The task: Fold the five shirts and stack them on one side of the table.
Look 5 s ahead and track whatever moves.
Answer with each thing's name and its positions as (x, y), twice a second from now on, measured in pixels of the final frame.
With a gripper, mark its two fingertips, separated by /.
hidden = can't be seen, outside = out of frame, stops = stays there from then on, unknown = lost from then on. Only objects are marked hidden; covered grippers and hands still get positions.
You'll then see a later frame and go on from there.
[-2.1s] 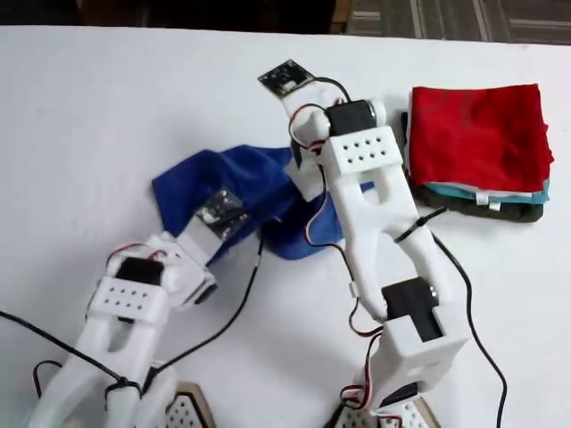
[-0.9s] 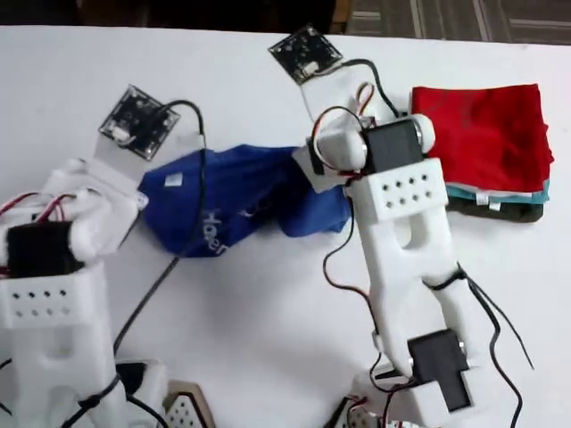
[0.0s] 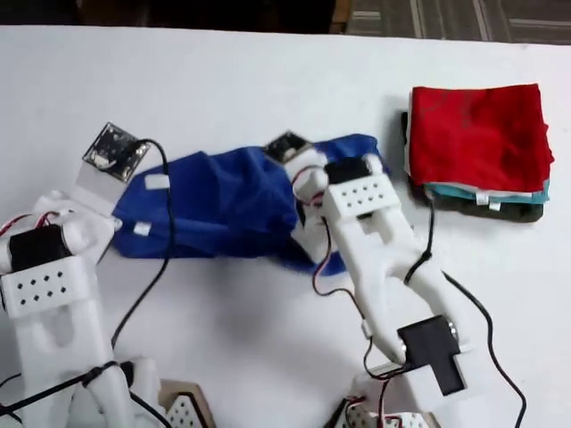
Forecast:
blue T-shirt: (253, 202) (253, 202) (250, 202) (247, 203) (244, 212) (243, 213) (240, 213) (242, 196) (243, 180) (249, 181) (269, 252)
left gripper: (121, 226)/(117, 221) (120, 226)/(116, 220) (105, 220)/(100, 215) (89, 214)/(84, 210) (87, 215)/(83, 210) (87, 215)/(83, 211) (82, 210)/(77, 206) (64, 184)/(58, 180) (46, 157)/(39, 154) (27, 140)/(20, 138) (4, 160)/(0, 159)
right gripper: (310, 244)/(316, 240) (312, 250)/(318, 245) (304, 259)/(310, 255) (296, 269)/(301, 265) (296, 290)/(307, 280) (286, 282)/(301, 269) (293, 255)/(300, 250) (349, 204)/(361, 195) (404, 153)/(422, 139) (463, 132)/(486, 116) (534, 237)/(560, 225)

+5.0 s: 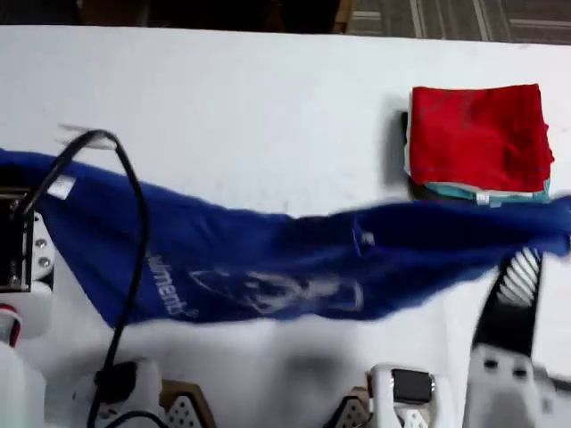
blue T-shirt: (269, 252) (281, 269) (275, 199) (264, 168) (264, 184) (264, 204) (263, 210) (263, 215) stops
left gripper: (4, 160)/(0, 159) (11, 168)/(5, 166) (50, 113)/(44, 112) (106, 89)/(100, 88) (124, 111)/(119, 109) (134, 160)/(128, 158) (141, 204)/(136, 202) (143, 223)/(137, 220) (147, 239)/(140, 235) (153, 249)/(137, 240) (147, 226)/(128, 216)
right gripper: (534, 237)/(560, 225) (535, 215)/(554, 205) (474, 60)/(486, 50) (402, 33)/(410, 29) (381, 77)/(387, 73) (368, 132)/(374, 128) (365, 185)/(371, 182) (368, 231)/(374, 228) (372, 263)/(379, 259) (372, 276)/(382, 270) (379, 246)/(393, 234)

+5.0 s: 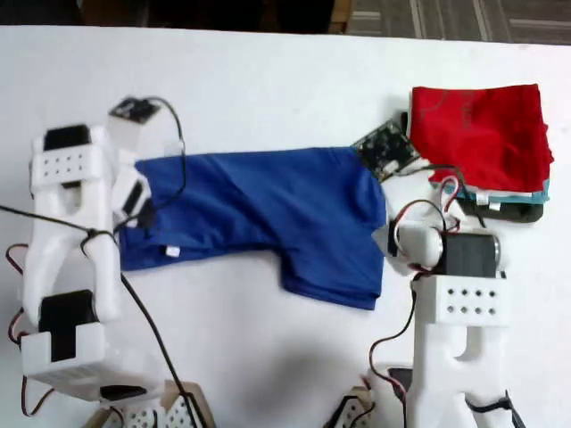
blue T-shirt: (263, 218) (263, 218) (252, 211) (247, 203) (247, 203) (247, 203) (247, 203) (247, 203) (247, 205) (246, 203) (240, 188)
left gripper: (147, 226)/(128, 216) (135, 184)/(118, 177) (128, 177)/(121, 174) (123, 173)/(115, 169) (122, 194)/(110, 188) (126, 217)/(112, 211) (131, 234)/(118, 229) (135, 248)/(122, 243) stops
right gripper: (379, 246)/(393, 234) (349, 200)/(363, 188) (327, 192)/(333, 187) (327, 174)/(336, 167) (331, 156)/(343, 147) (324, 181)/(337, 170) (310, 236)/(325, 224) (298, 281)/(312, 269) (294, 284)/(300, 280) (305, 263)/(310, 259) (309, 192)/(315, 187)

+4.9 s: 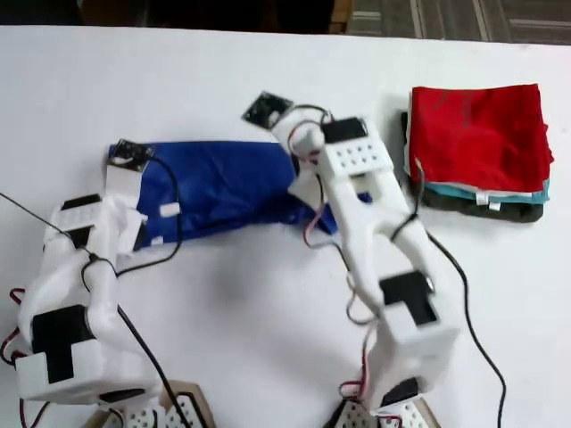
right gripper: (307, 200)/(312, 195) (319, 160)/(326, 154) (326, 141)/(338, 132) (314, 189)/(328, 178) (309, 214)/(321, 204) (331, 186)/(340, 179) (328, 155)/(340, 145) (288, 183)/(301, 173) (281, 178)/(293, 168) (318, 171)/(332, 161) (350, 183)/(367, 172)

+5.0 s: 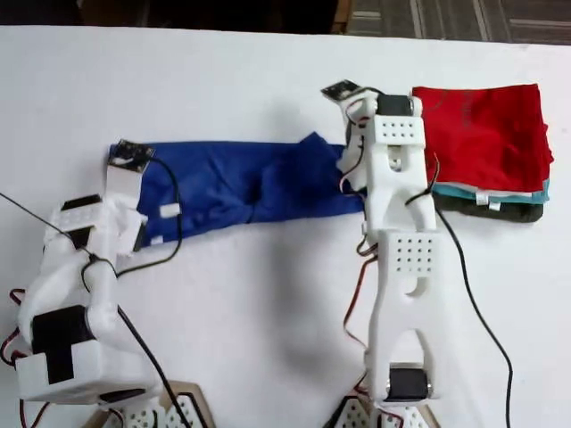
blue T-shirt: (240, 185) (244, 189) (244, 189) (244, 190) (244, 190) (240, 190) (234, 190) (222, 191) (183, 197) (167, 199) (206, 195)
left gripper: (135, 248)/(122, 243) (135, 248)/(122, 243) (135, 248)/(122, 243) (135, 248)/(122, 243) (122, 222)/(101, 220) (116, 205)/(96, 205) (116, 199)/(104, 198) (112, 192)/(106, 191) (91, 184)/(85, 184) (106, 175)/(100, 173) (233, 178)/(227, 176)
right gripper: (350, 183)/(367, 172) (377, 201)/(387, 193) (333, 188)/(348, 178) (335, 199)/(350, 189) (346, 204)/(361, 193) (353, 225)/(368, 213) (358, 256)/(373, 244) (363, 285)/(378, 272) (370, 304)/(384, 292) (377, 319)/(390, 309) (380, 318)/(392, 309)

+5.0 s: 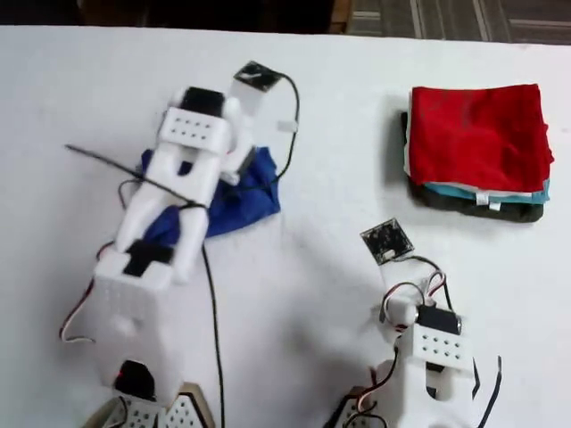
left gripper: (233, 178)/(227, 176) (253, 169)/(248, 166) (244, 174)/(239, 171) (235, 179)/(229, 177) (258, 175)/(252, 171) (258, 170)/(250, 165) (227, 229)/(211, 217) (242, 210)/(227, 198) (203, 179)/(186, 169) (87, 219)/(69, 215) (55, 251)/(37, 251)
right gripper: (380, 318)/(392, 309) (380, 318)/(392, 309) (380, 318)/(392, 309) (380, 318)/(392, 309) (380, 318)/(392, 309) (380, 318)/(392, 309) (380, 318)/(392, 309) (380, 318)/(392, 309) (390, 290)/(402, 281) (322, 211)/(338, 200) (234, 178)/(255, 166)

